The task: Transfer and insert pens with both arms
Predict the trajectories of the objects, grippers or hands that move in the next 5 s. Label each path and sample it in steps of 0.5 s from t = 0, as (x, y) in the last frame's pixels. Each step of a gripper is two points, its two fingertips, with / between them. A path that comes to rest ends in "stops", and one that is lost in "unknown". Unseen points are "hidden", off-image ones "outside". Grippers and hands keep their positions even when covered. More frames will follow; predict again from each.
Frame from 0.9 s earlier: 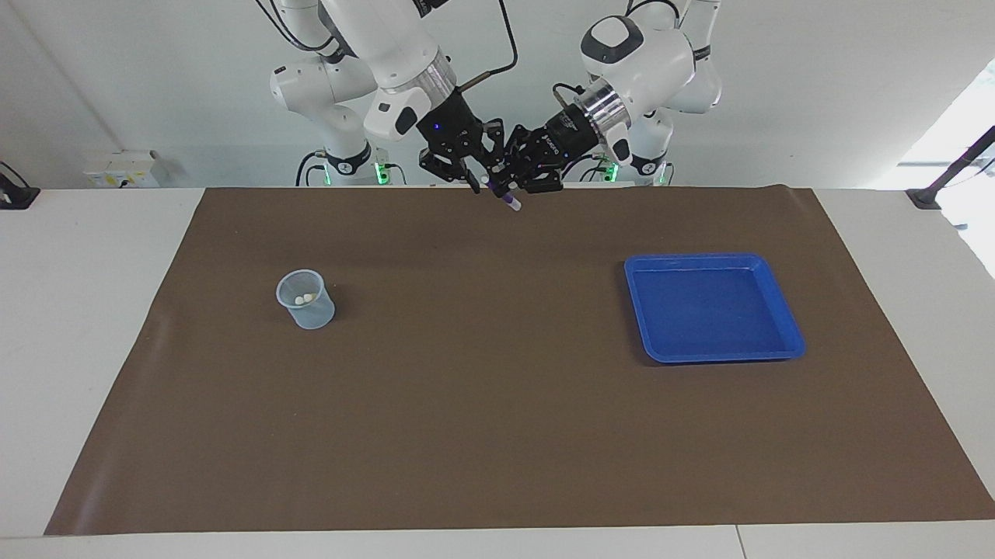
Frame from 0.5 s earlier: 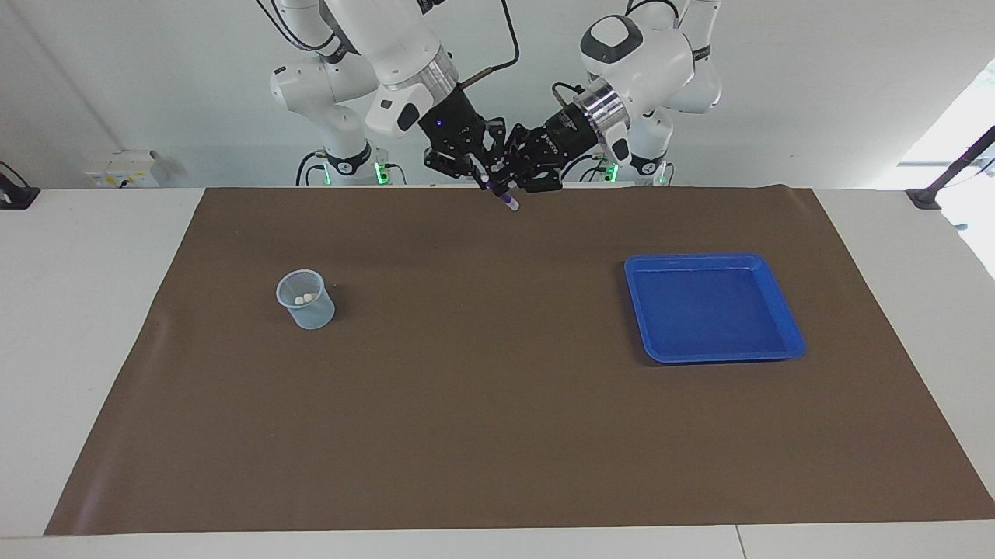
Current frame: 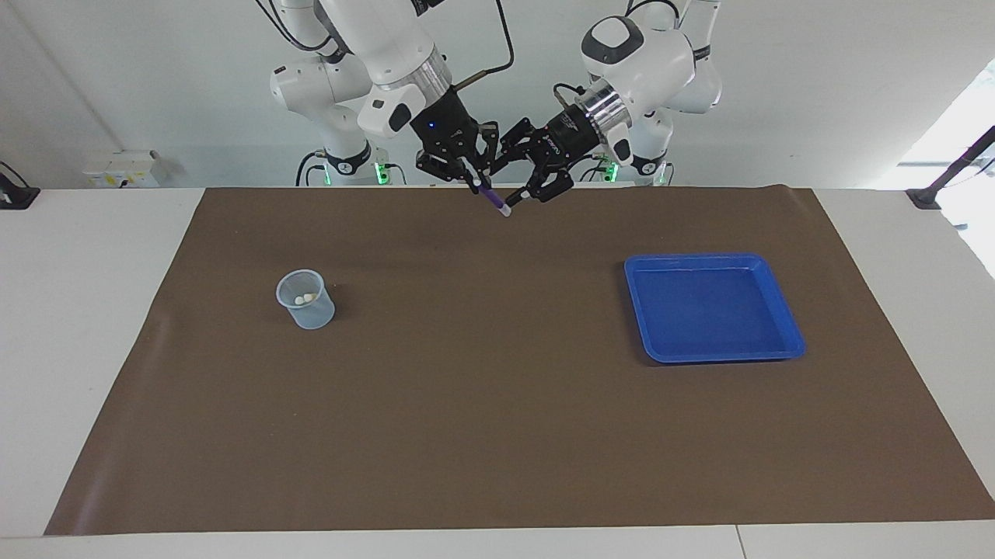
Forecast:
purple pen with white ends: (488, 191) (429, 223) (346, 239) (309, 251) (295, 263) (297, 280) (313, 306) stops
robot's left gripper: (505, 201)/(488, 175) (543, 220)/(515, 183) (590, 235)/(574, 201) (639, 244)/(632, 215) (676, 241)/(687, 217) (729, 220)/(768, 205) (734, 186)/(784, 184) (746, 199)/(797, 198) stops
robot's right gripper: (479, 189)/(488, 185) (420, 222)/(429, 220) (323, 244)/(333, 241) (291, 248)/(301, 246) (287, 260)/(296, 258) (283, 274)/(293, 272) (272, 280)/(305, 272) (238, 276)/(292, 266) (213, 238)/(272, 232) (222, 229)/(283, 224) (246, 222)/(305, 220)

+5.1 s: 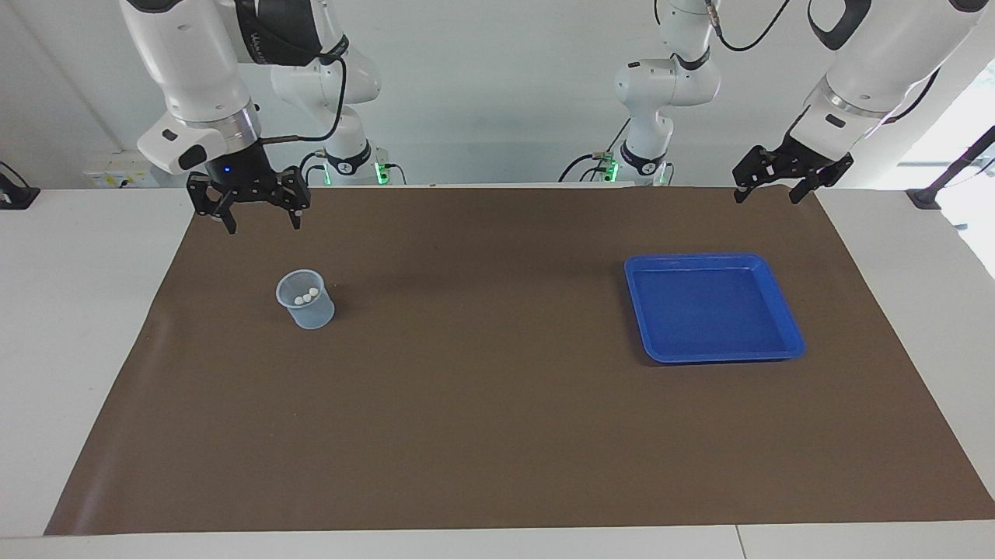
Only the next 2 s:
robot's right gripper: (243, 220)/(303, 219) (233, 208)/(293, 208) stops

